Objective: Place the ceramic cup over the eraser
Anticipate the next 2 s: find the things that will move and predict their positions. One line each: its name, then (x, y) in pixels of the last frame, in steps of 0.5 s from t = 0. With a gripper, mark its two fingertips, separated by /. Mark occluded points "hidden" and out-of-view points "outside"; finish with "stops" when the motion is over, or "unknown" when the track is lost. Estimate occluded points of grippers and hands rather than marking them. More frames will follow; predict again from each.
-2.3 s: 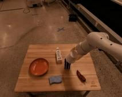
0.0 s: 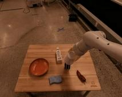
robot's right gripper: (71, 58)/(68, 53) (70, 56)/(69, 55) (68, 55)/(68, 54) (69, 58)/(66, 51) (71, 62)/(65, 50)

